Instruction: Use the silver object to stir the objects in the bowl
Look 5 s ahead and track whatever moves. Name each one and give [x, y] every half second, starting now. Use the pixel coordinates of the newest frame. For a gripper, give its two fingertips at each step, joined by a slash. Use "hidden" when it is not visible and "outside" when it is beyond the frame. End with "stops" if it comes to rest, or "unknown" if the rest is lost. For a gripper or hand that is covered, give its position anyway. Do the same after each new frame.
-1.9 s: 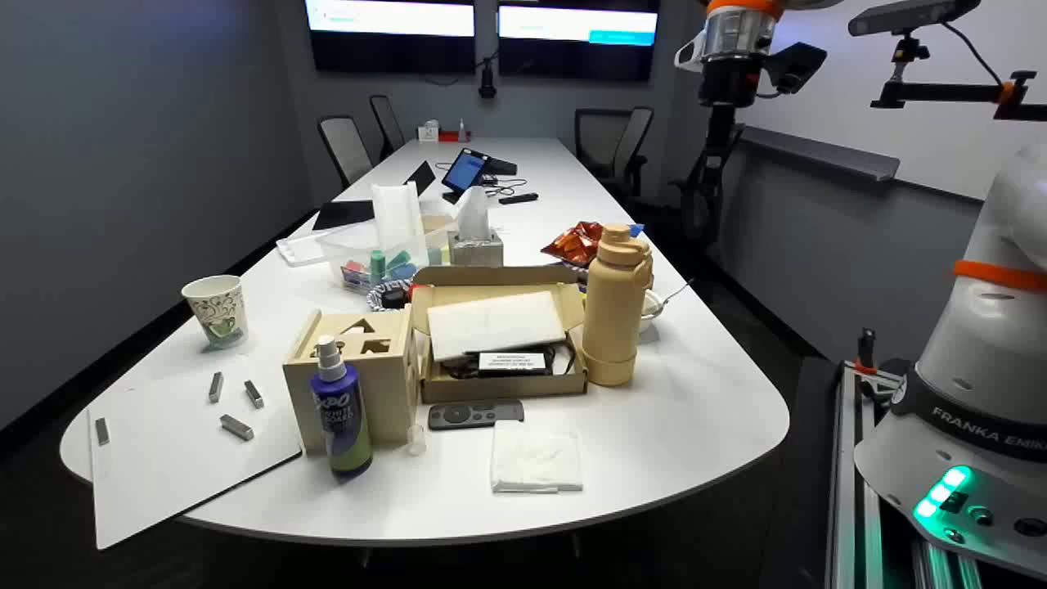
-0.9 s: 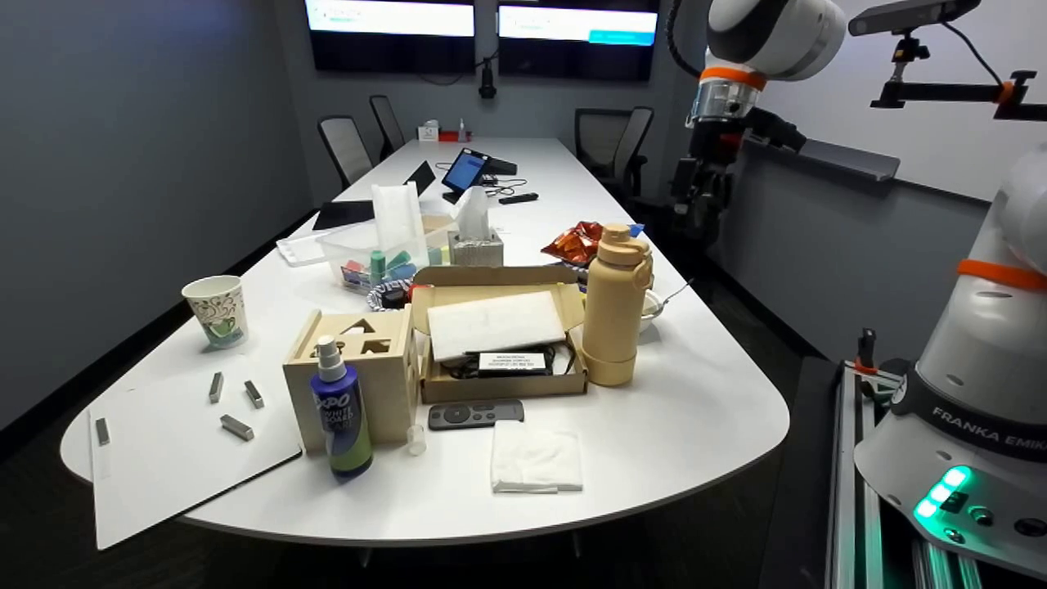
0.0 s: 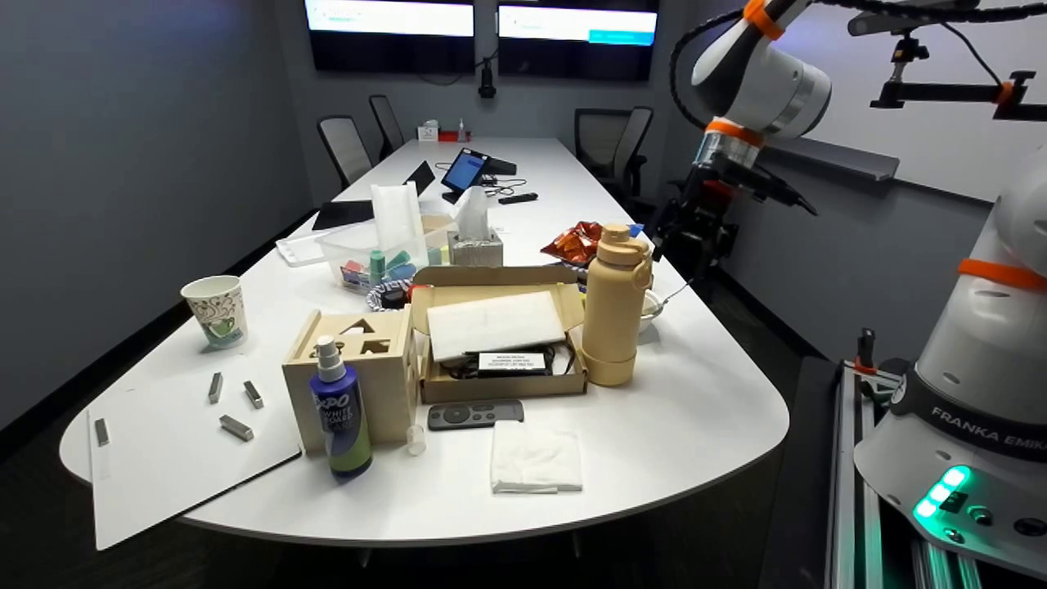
gripper: [696, 277]/[656, 263] [691, 293]/[648, 273] [697, 301]/[654, 277] [697, 304]/[655, 278] [695, 311]/[653, 282] [696, 312]/[654, 282] [687, 311]/[657, 290] [673, 304]/[668, 301] [670, 296]/[668, 295] [667, 293]/[665, 291] [667, 305]/[666, 304]

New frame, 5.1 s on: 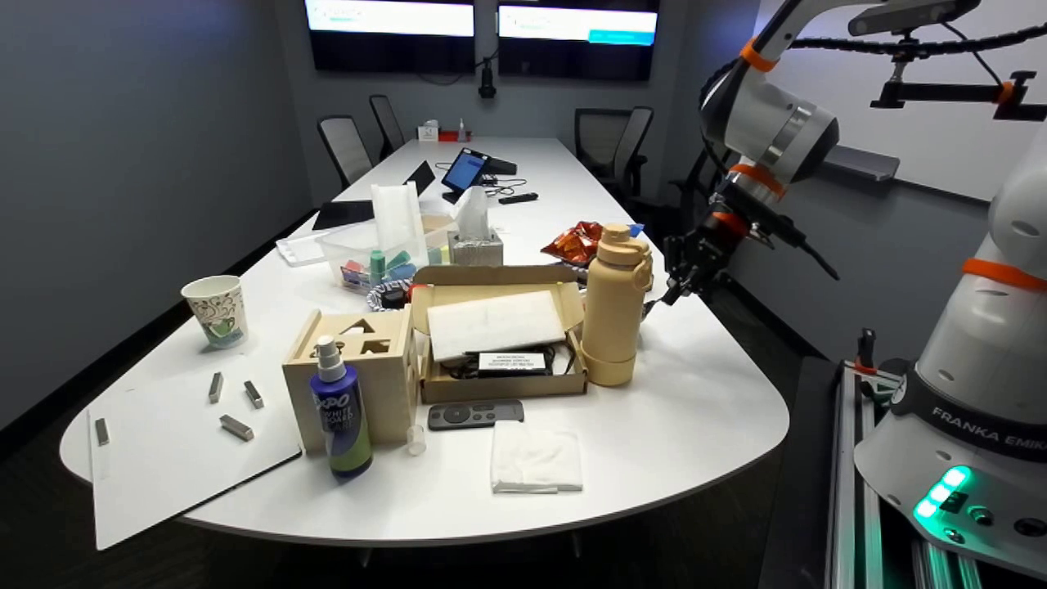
silver spoon: [649, 306] [647, 305] [656, 309] [660, 298] [663, 287] [665, 281] [665, 292] [675, 296] [683, 293] [687, 298] [690, 304]
white bowl: [609, 316] [604, 316] [610, 321] [618, 321] [625, 321] [631, 321] [630, 321] [634, 324] [650, 327] stops
gripper: [667, 305]/[665, 304] [665, 303]/[663, 302] [674, 311]/[672, 310] [695, 309]/[693, 309] [694, 293]/[692, 293] [681, 284]/[679, 283] [687, 294]/[685, 293] [705, 298]/[703, 297] [700, 292]/[698, 292] [691, 294]/[690, 293] [712, 306]/[710, 305]

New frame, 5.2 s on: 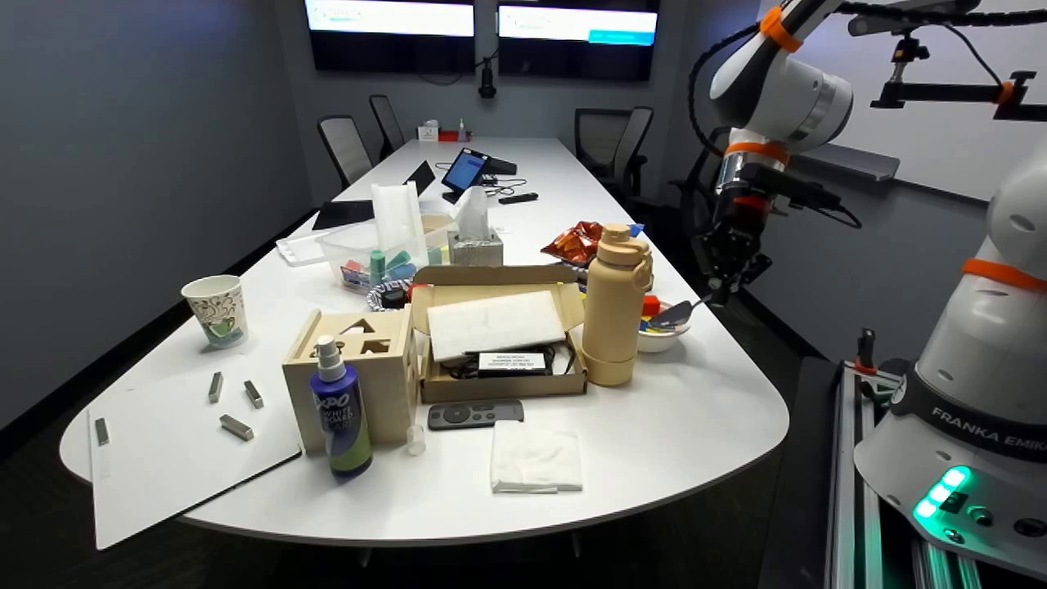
silver spoon: [692, 306] [695, 297] [689, 292] [692, 295] [704, 302] [705, 306] [704, 308] [702, 311] [706, 308] [706, 310] [713, 326]
white bowl: [653, 329] [663, 319] [666, 317] [671, 320] [678, 323] [679, 326] [677, 328] [674, 330] [687, 325] stops
red block: [646, 304] [655, 299] [655, 297] [657, 298] [664, 300] [664, 303] [661, 306] [658, 309] [672, 300] stops
blue block: [640, 324] [651, 314] [653, 312] [657, 315] [665, 318] [666, 321] [663, 323] [661, 325] [675, 322] [679, 318] [680, 314]

